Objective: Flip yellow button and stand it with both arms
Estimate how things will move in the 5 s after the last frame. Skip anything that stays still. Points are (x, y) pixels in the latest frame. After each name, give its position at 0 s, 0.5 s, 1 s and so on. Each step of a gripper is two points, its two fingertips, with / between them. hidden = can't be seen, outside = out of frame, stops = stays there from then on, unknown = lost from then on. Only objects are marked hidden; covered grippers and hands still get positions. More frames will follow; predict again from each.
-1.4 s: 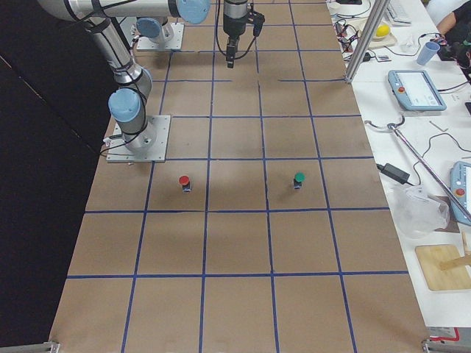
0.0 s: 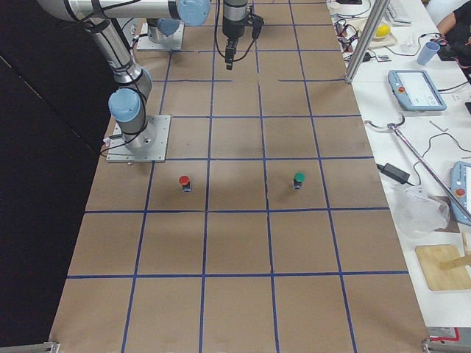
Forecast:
robot's left gripper: outside outside/(238, 3) (240, 2)/(235, 8) (239, 5)/(234, 10) (239, 5)/(237, 8) (248, 2)/(246, 4) (255, 3)/(254, 2) outside outside outside outside
robot's right gripper: (233, 54)/(229, 69) (233, 54)/(229, 69) (233, 54)/(229, 69) (233, 55)/(229, 69) (233, 55)/(229, 69) (235, 53)/(231, 68) (239, 33)/(227, 48) (244, 7)/(225, 20) outside/(230, 4) outside outside

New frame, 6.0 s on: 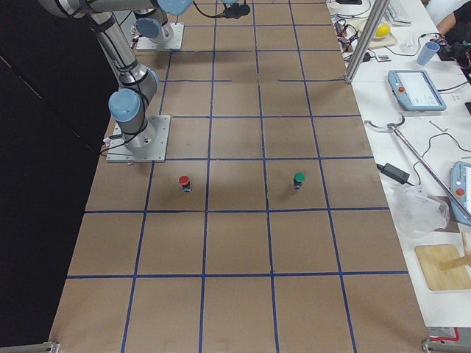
yellow push button: hidden hidden hidden hidden hidden (230, 46) (231, 69) (233, 109) (236, 143) (241, 159) (242, 174)
robot's left gripper: outside outside outside outside outside (246, 11)/(247, 3) (250, 3)/(251, 8) outside stops
robot's right gripper: outside outside outside outside outside/(240, 1) (241, 28)/(231, 34) (233, 62)/(227, 69) (237, 106)/(235, 114) (237, 139)/(236, 147) (242, 153)/(242, 161) (243, 167)/(244, 175)

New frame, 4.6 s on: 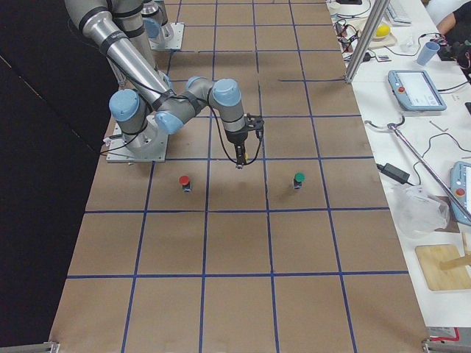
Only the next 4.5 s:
yellow push button: (241, 162) (242, 175) (244, 179) stops
robot's right gripper: (243, 155)/(243, 163) (243, 168)/(244, 176) (244, 173)/(245, 181) (244, 173)/(245, 181) (244, 175)/(245, 182) (243, 171)/(245, 185) (242, 169)/(245, 187) (245, 146)/(244, 166) (254, 91)/(250, 108) (243, 52)/(240, 66)

